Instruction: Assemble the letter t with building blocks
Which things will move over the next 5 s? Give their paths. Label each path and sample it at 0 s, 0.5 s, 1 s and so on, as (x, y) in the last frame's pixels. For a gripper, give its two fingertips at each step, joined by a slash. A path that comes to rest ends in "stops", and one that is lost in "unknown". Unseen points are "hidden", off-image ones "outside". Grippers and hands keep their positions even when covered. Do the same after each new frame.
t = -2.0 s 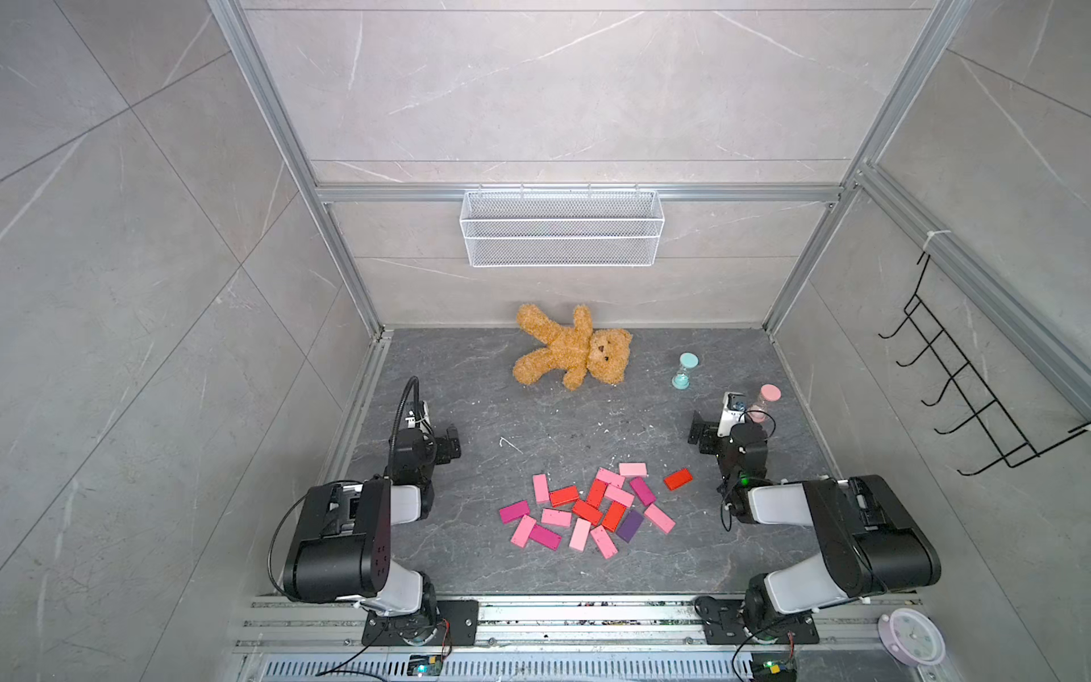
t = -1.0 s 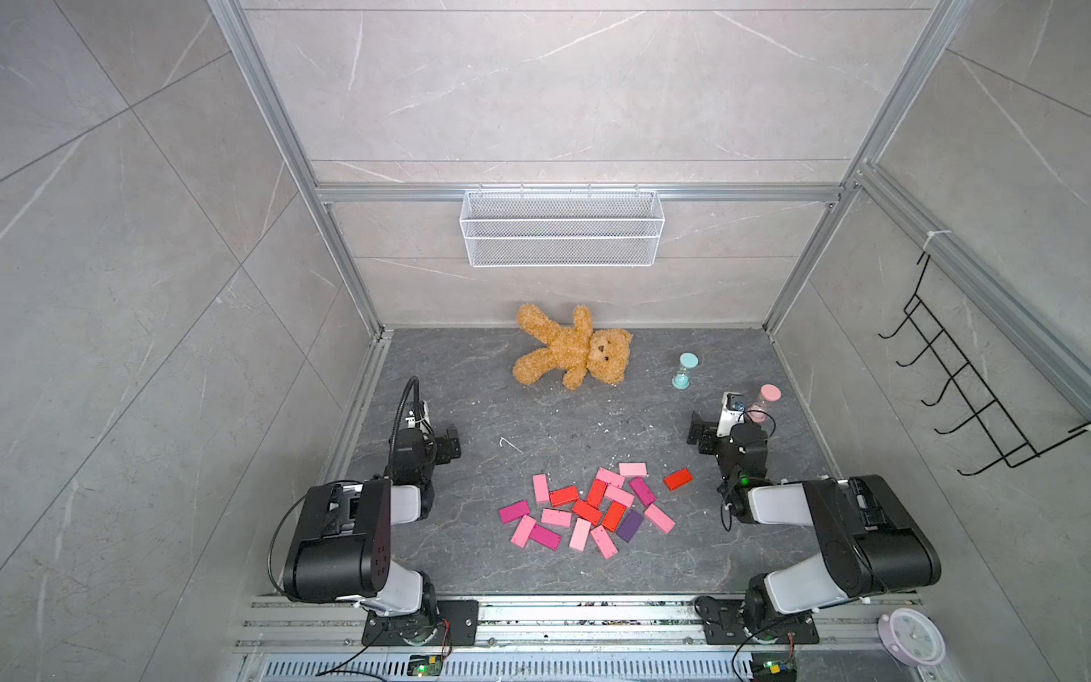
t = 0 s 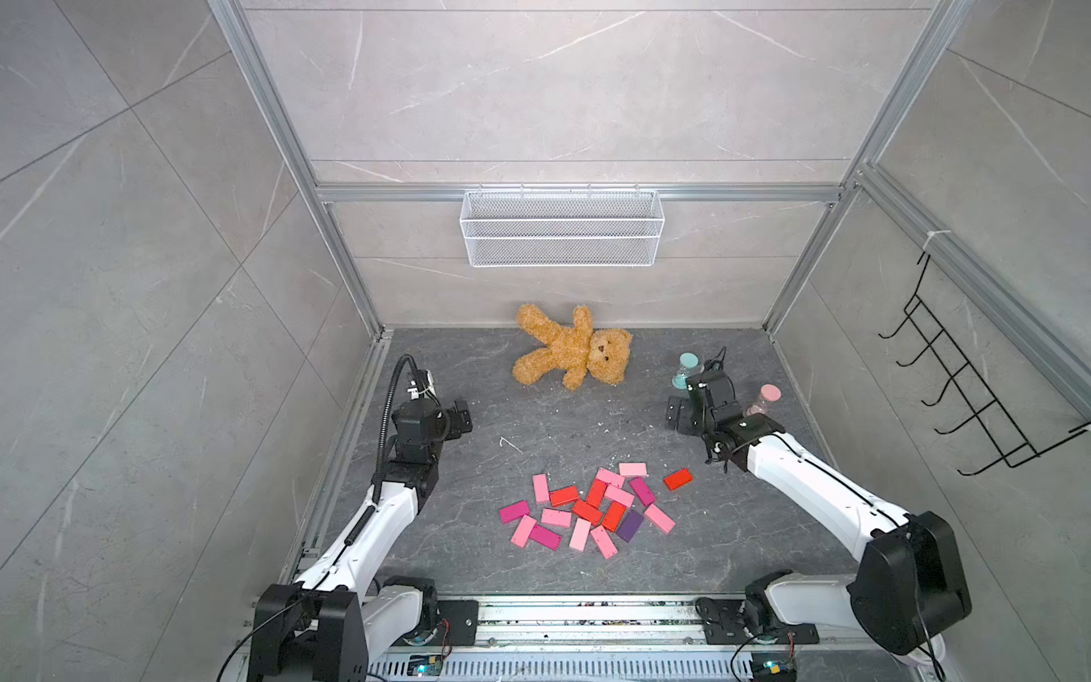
red block: (678, 479) (678, 479) hidden (680, 479) (682, 474) (683, 449) (683, 424) stops
robot's left gripper: (417, 407)/(461, 399) (420, 432)/(463, 419) stops
robot's right gripper: (674, 409)/(719, 416) (666, 474)/(700, 483) (664, 477)/(691, 488) (667, 474)/(689, 482) (671, 473)/(684, 475) (666, 434)/(678, 434) (671, 423)/(683, 422) (673, 420)/(684, 419) (673, 421)/(684, 421) (669, 423)/(688, 423) (654, 421)/(680, 412)

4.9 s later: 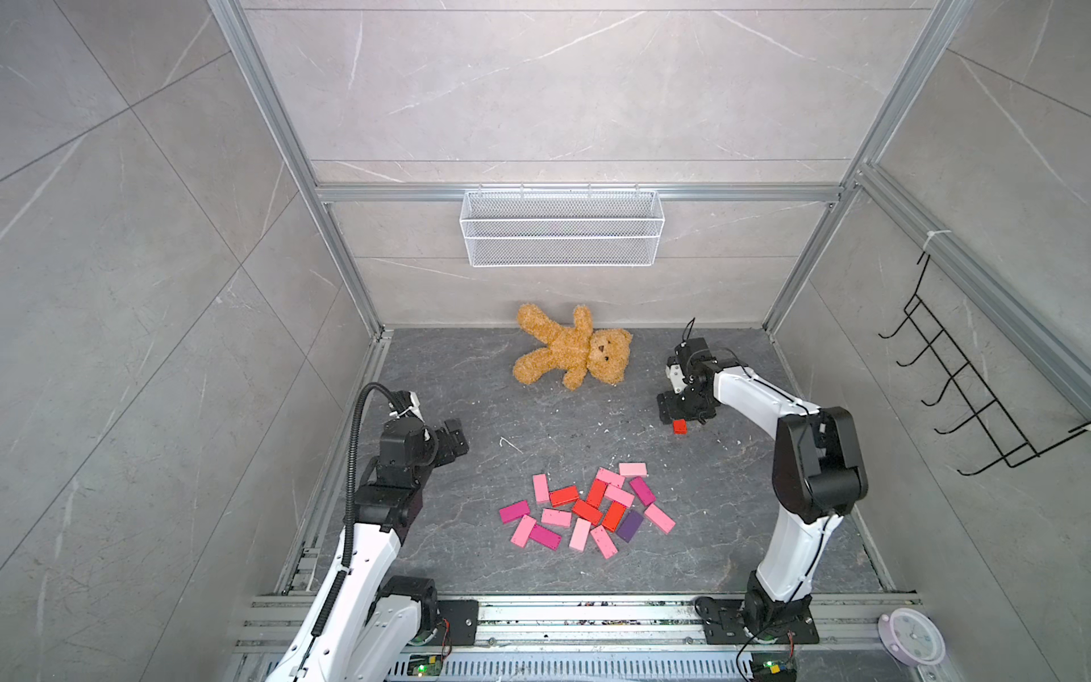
light pink block: (632, 469) (632, 469) (632, 469) (632, 468) (632, 466) (639, 454) (648, 439) (656, 425) stops
robot's right gripper: (661, 418)/(689, 414) (631, 465)/(644, 440) (626, 477)/(633, 455) (628, 475)/(633, 455) (630, 477)/(633, 461) (633, 462)/(633, 450) (645, 434)/(644, 422) (657, 433)/(657, 421) stops

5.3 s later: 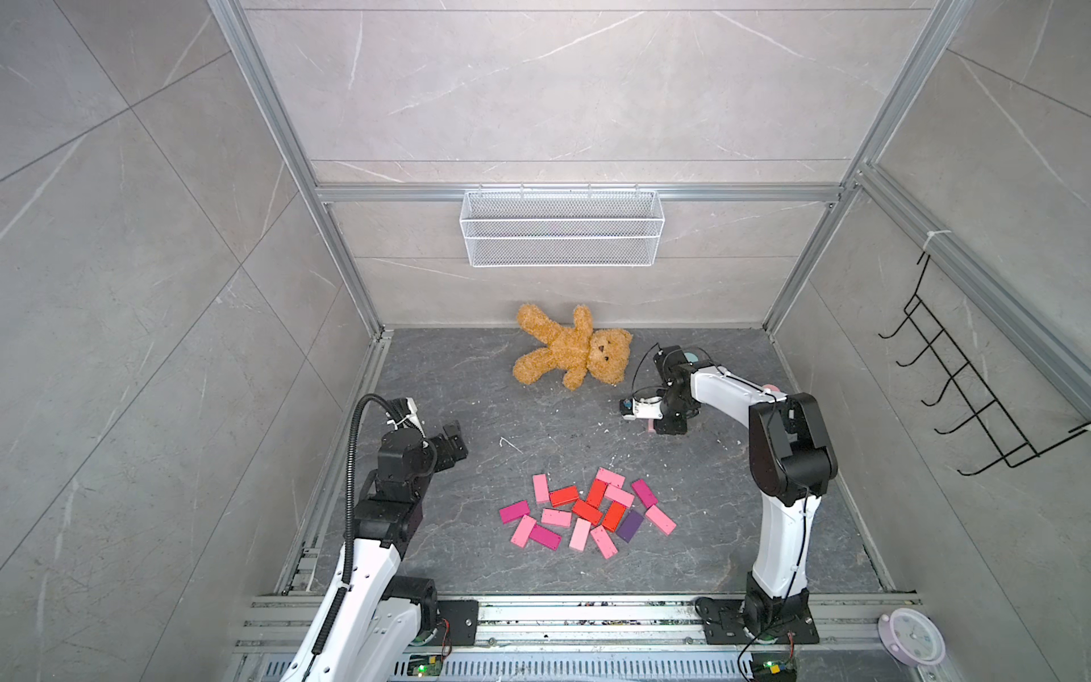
robot's right gripper: (661, 433)/(660, 422) (662, 434)/(661, 421) (662, 434)/(662, 420) (663, 434)/(662, 421) (664, 433)/(663, 420) (664, 433)/(664, 418) (658, 418)/(661, 401) (635, 440)/(650, 426) (638, 478)/(655, 471) (638, 496)/(654, 491) (638, 500)/(654, 494)

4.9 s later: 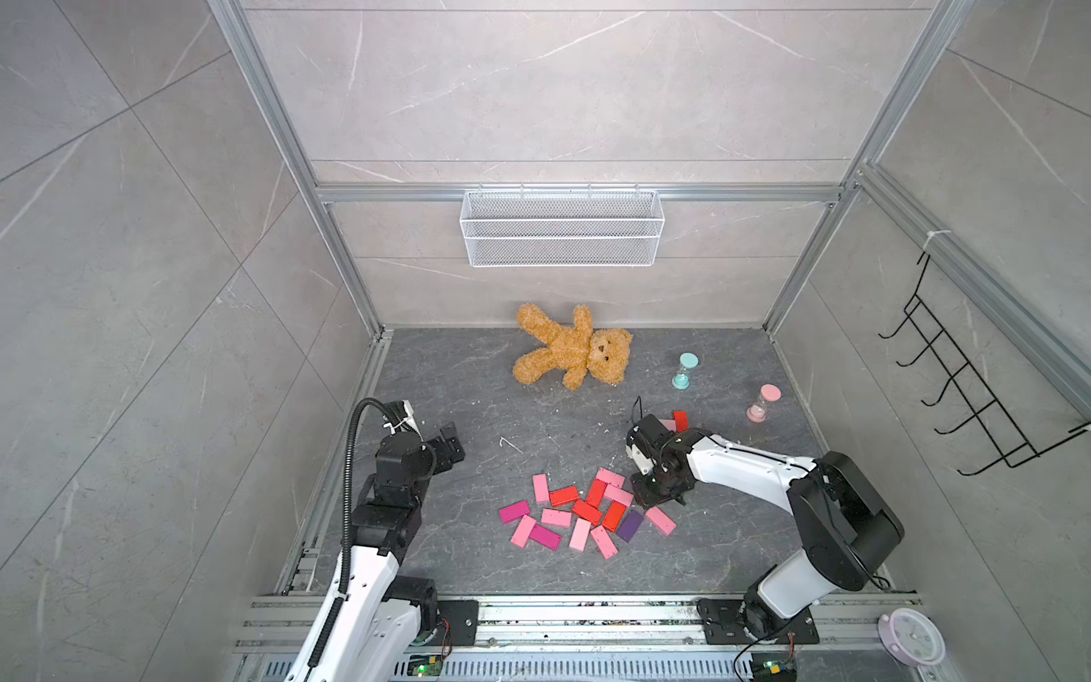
robot's right gripper: (638, 501)/(654, 495) (639, 494)/(650, 489) (638, 471)/(647, 462) (667, 424)/(670, 411) (698, 420)/(700, 408) (705, 412)/(707, 400) (710, 427)/(711, 415) stops

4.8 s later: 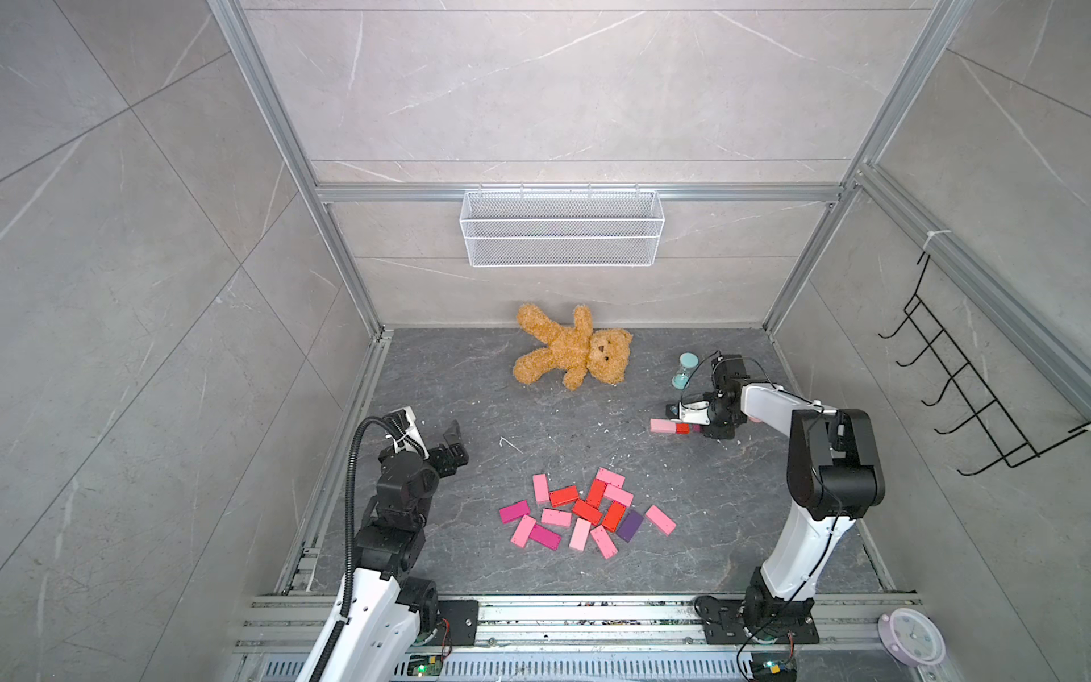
robot's right gripper: (705, 432)/(704, 420) (703, 433)/(702, 421) (701, 433)/(701, 421) (700, 434)/(700, 421) (699, 435)/(699, 422) (699, 435)/(699, 421) (698, 436)/(698, 421) (698, 436)/(697, 421) (697, 438)/(697, 418) (696, 442)/(696, 420) (696, 398)/(706, 377)

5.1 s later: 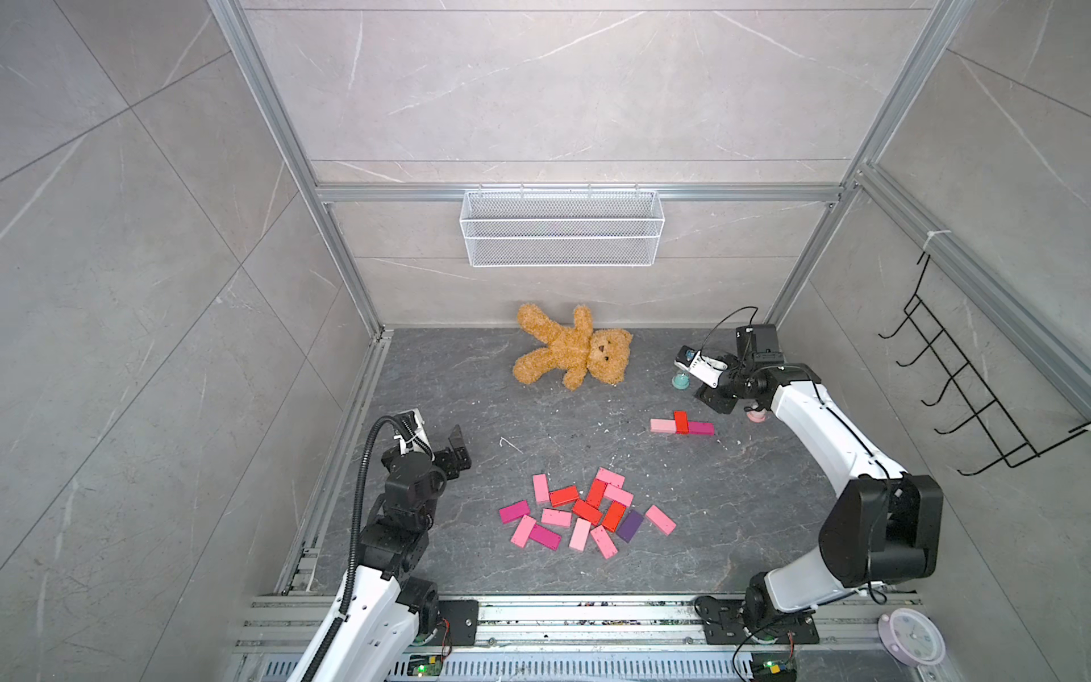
light pink block: (660, 518) (660, 518) (660, 518) (660, 518) (660, 518) (658, 520) hidden hidden hidden (678, 450) (684, 450)
robot's right gripper: (694, 396)/(707, 376) (657, 434)/(674, 424) (652, 502)/(672, 495) (649, 514)/(671, 511) (649, 521)/(670, 518) (650, 520)/(663, 518) (659, 484)/(672, 483) (671, 467)/(684, 466) (675, 453)/(688, 454) stops

